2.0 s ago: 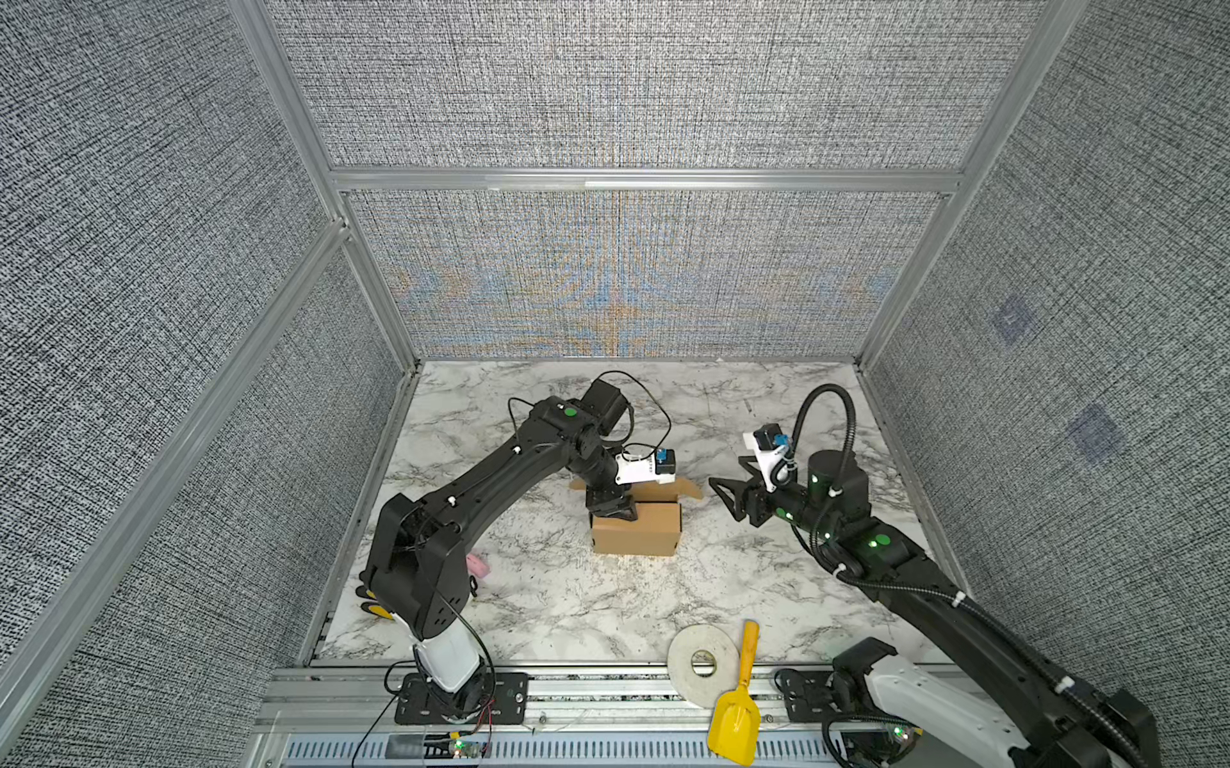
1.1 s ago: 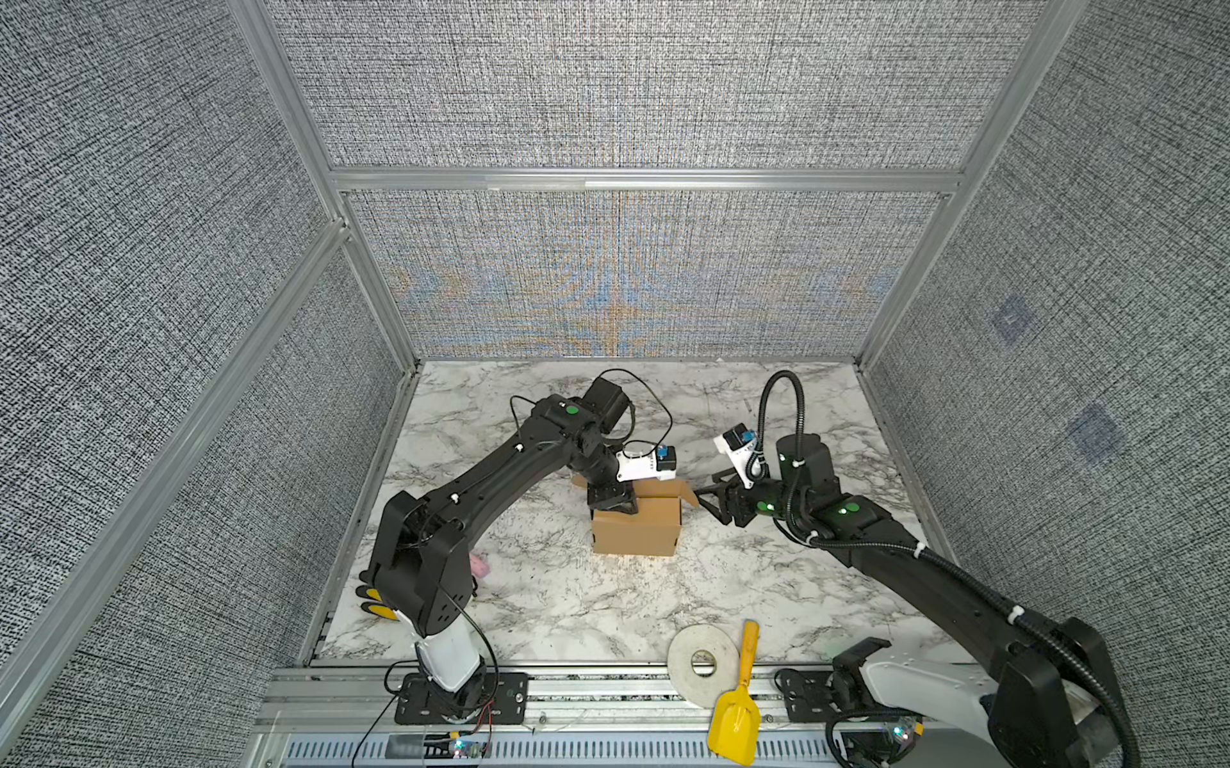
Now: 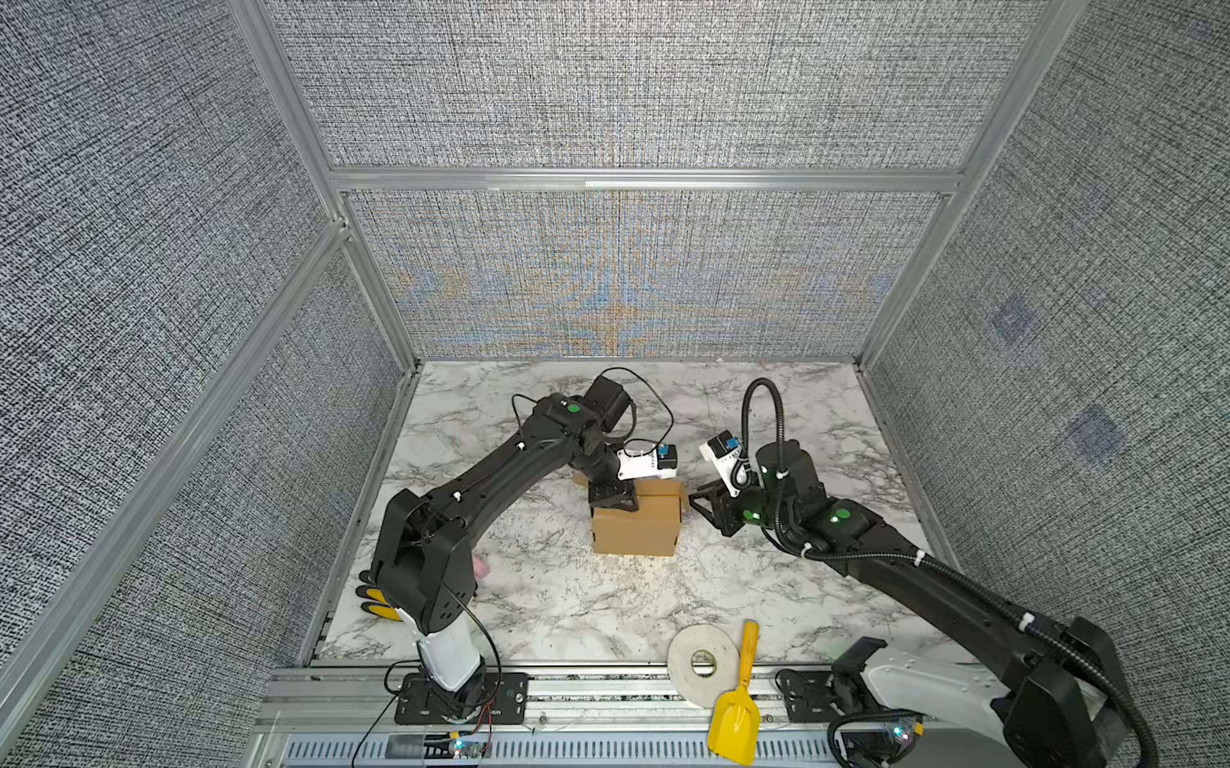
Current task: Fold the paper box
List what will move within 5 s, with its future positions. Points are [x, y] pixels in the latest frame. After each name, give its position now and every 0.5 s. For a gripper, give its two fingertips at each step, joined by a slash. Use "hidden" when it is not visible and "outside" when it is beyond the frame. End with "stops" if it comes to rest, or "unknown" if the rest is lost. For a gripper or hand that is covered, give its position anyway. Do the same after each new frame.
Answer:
robot's left gripper: [633, 492]/[634, 509] [634, 492]/[635, 509] [635, 492]/[636, 509] [635, 492]/[636, 509] [637, 491]/[638, 508] [638, 490]/[639, 508] [639, 487]/[641, 510] [638, 486]/[640, 512] [630, 491]/[633, 517] [630, 483]/[634, 514] [613, 457]/[623, 503]

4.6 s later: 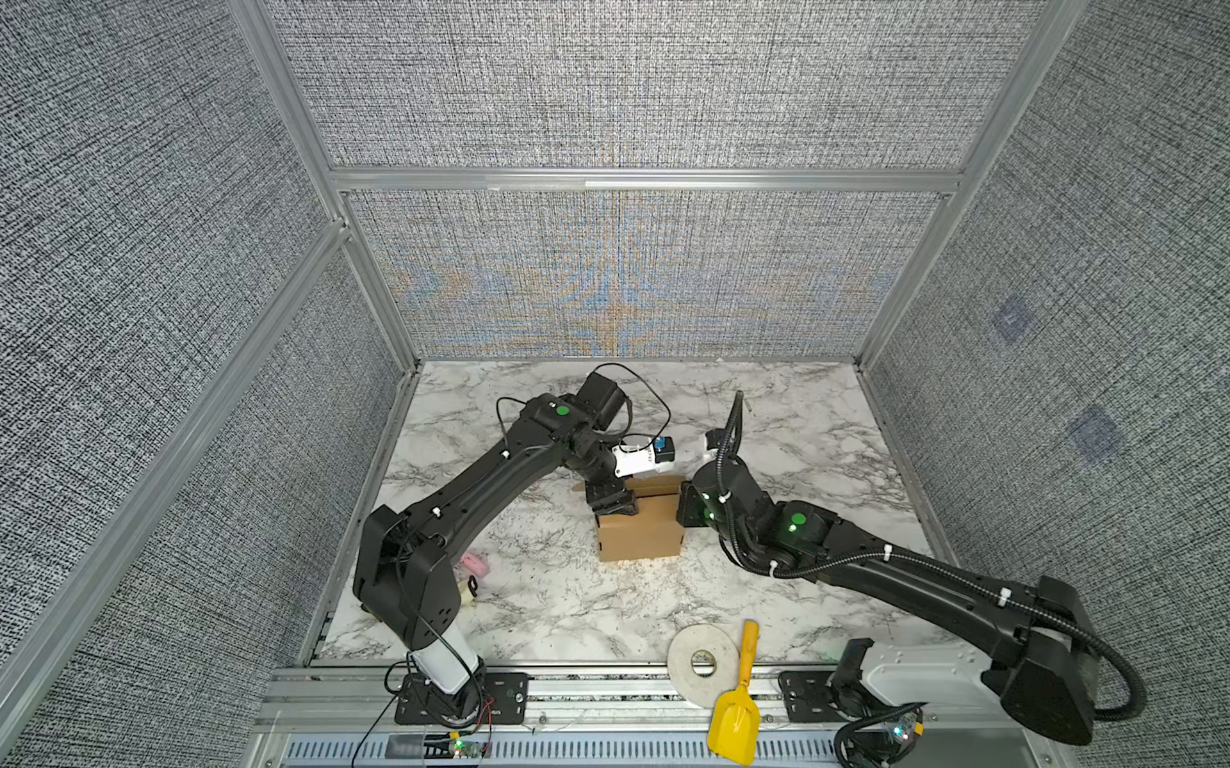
robot's left gripper: [630, 480]/[635, 512] [594, 452]/[610, 499] [569, 465]/[584, 496] [583, 468]/[590, 480] [586, 474]/[588, 476] [593, 479]/[593, 479] [587, 485]/[591, 487] [589, 486]/[590, 486] [597, 486]/[598, 486] stops

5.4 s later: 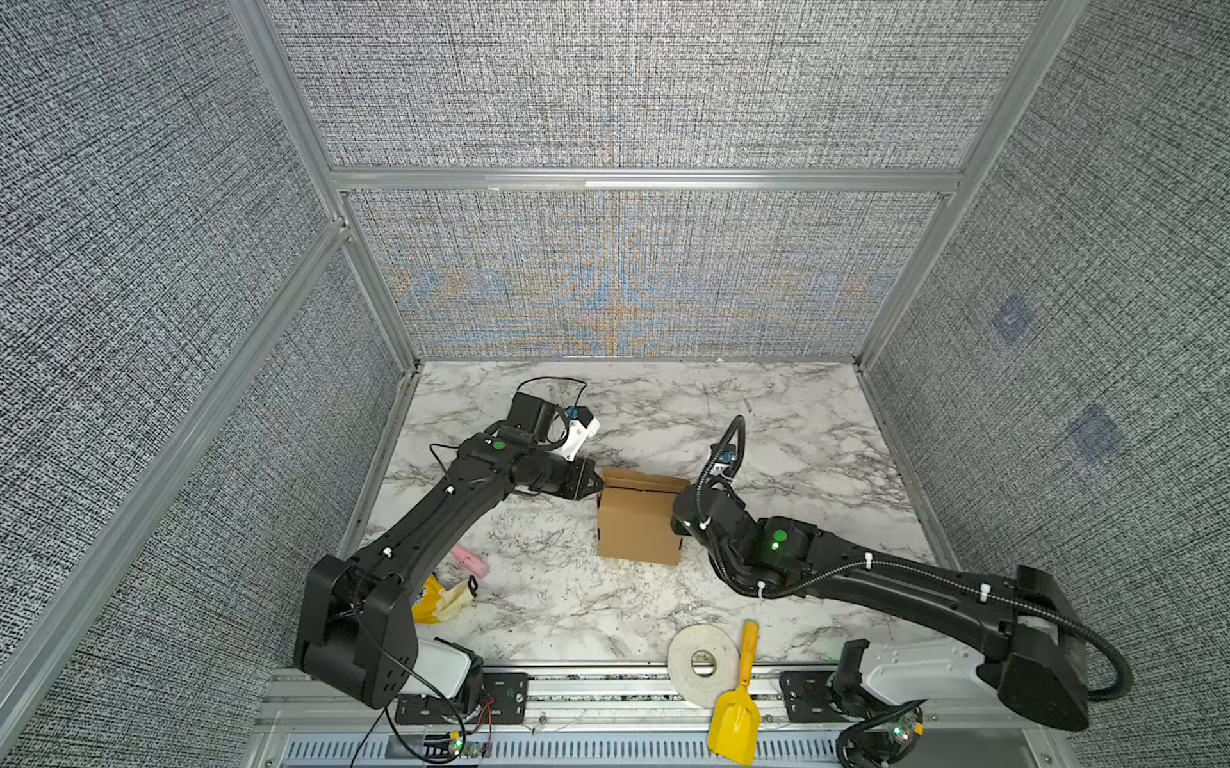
brown paper box: [642, 516] [638, 518] [636, 524] [636, 524] [635, 527] [632, 536] [621, 544] stops
robot's right gripper: [688, 492]/[688, 492] [683, 500]/[686, 501] [676, 514]/[688, 514] [669, 475]/[684, 473] [646, 477]/[659, 473] [633, 488]/[642, 486] [624, 499]/[633, 496] [617, 506]/[626, 502] [613, 508]/[624, 503] stops

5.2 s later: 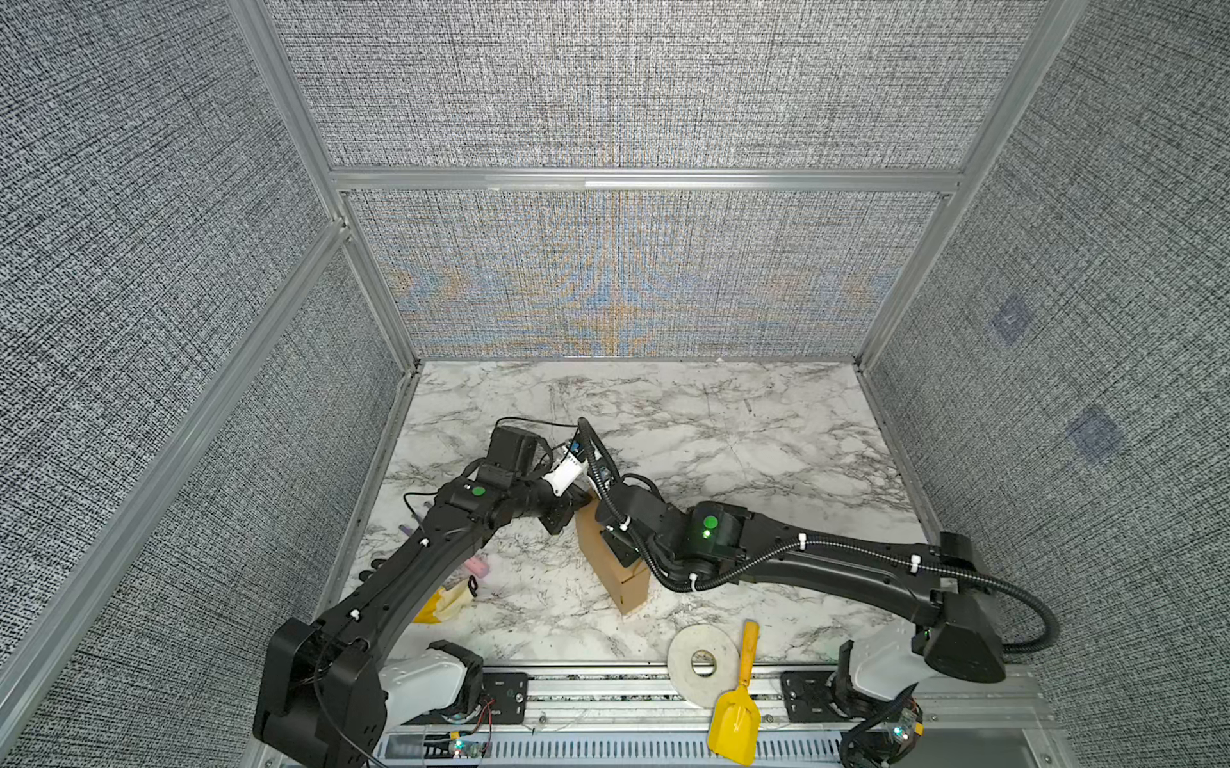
robot's left gripper: [587, 501]/[587, 502] [583, 500]/[587, 505] [557, 494]/[569, 505] [549, 490]/[564, 502] [539, 491]/[555, 499] [546, 465]/[561, 470] [568, 467]/[579, 471] [580, 479]/[586, 482] [575, 488]/[579, 489] stops

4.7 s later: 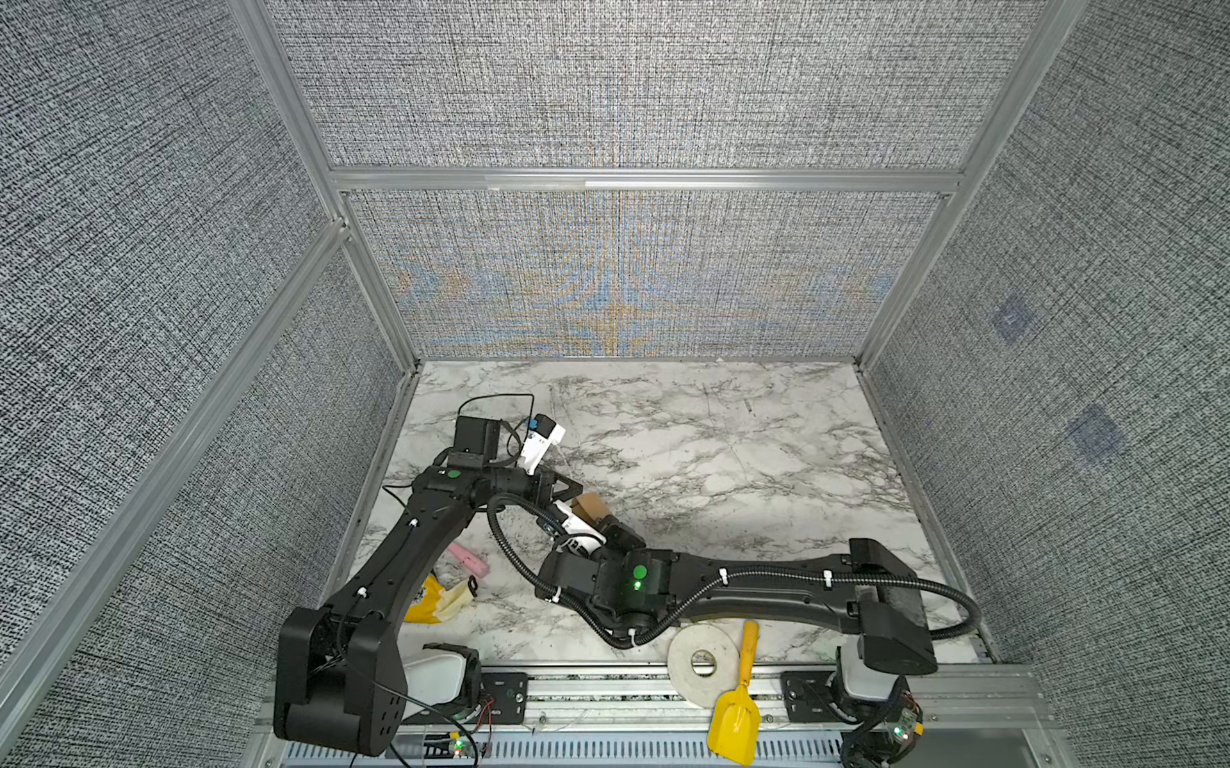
robot's right gripper: [600, 522]/[600, 522] [590, 533]/[597, 525] [593, 532]/[597, 528] [592, 533]/[597, 528] [592, 537]/[597, 530] [591, 538]/[597, 531] [592, 540]/[605, 527] [622, 539]/[623, 537] [608, 563]/[608, 562] [621, 567]/[622, 567] [627, 565]/[628, 564]

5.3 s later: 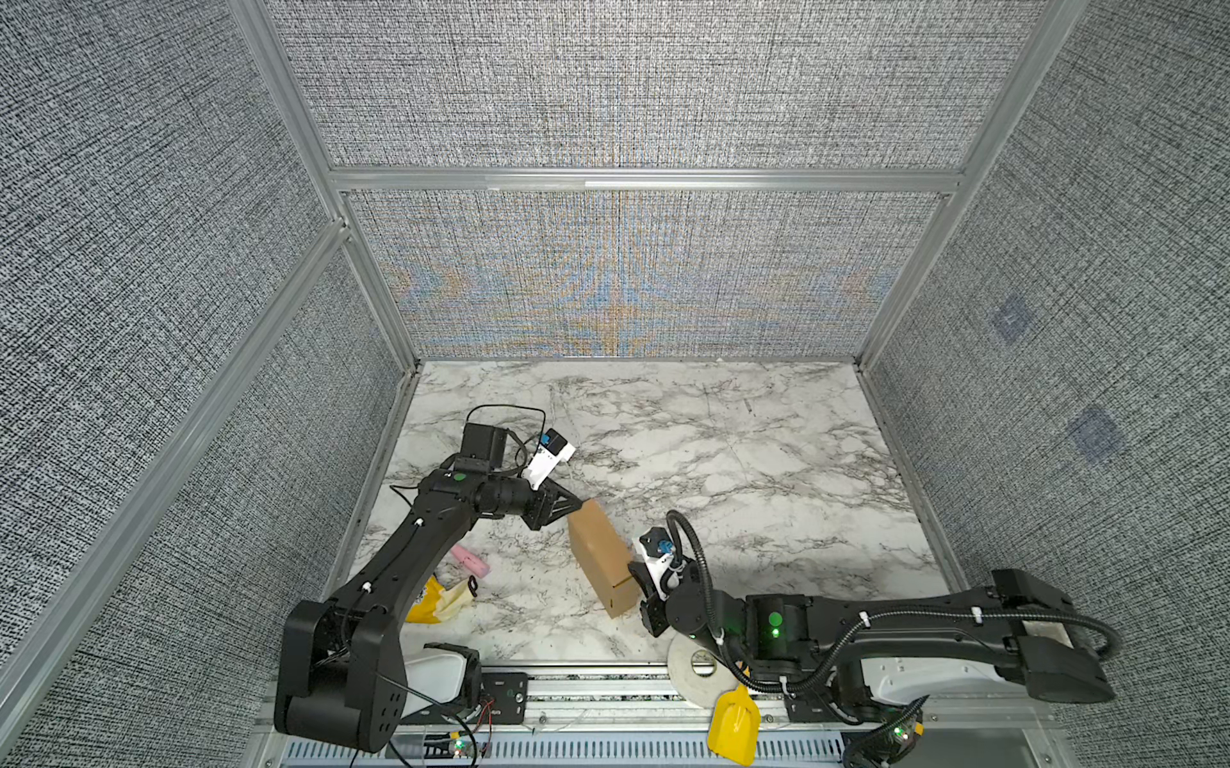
brown paper box: [603, 557] [603, 557] [603, 557] [613, 546] [623, 536] hidden [733, 477] [730, 495] stops
robot's left gripper: [575, 501]/[580, 506] [574, 500]/[579, 505] [575, 501]/[580, 505] [569, 498]/[578, 506] [496, 414]/[539, 436] [493, 448]/[535, 467] [499, 460]/[540, 477] [498, 458]/[541, 473] [474, 458]/[520, 466] [458, 477]/[506, 477] [450, 467]/[499, 464]
robot's right gripper: [631, 566]/[631, 565] [596, 563]/[634, 532] [589, 567]/[625, 536] [598, 562]/[620, 544] [650, 513]/[673, 498] [728, 486]/[749, 472] [712, 495]/[733, 472] [677, 498]/[711, 467] [726, 471]/[776, 453] [784, 497]/[835, 494] [794, 490]/[841, 492]

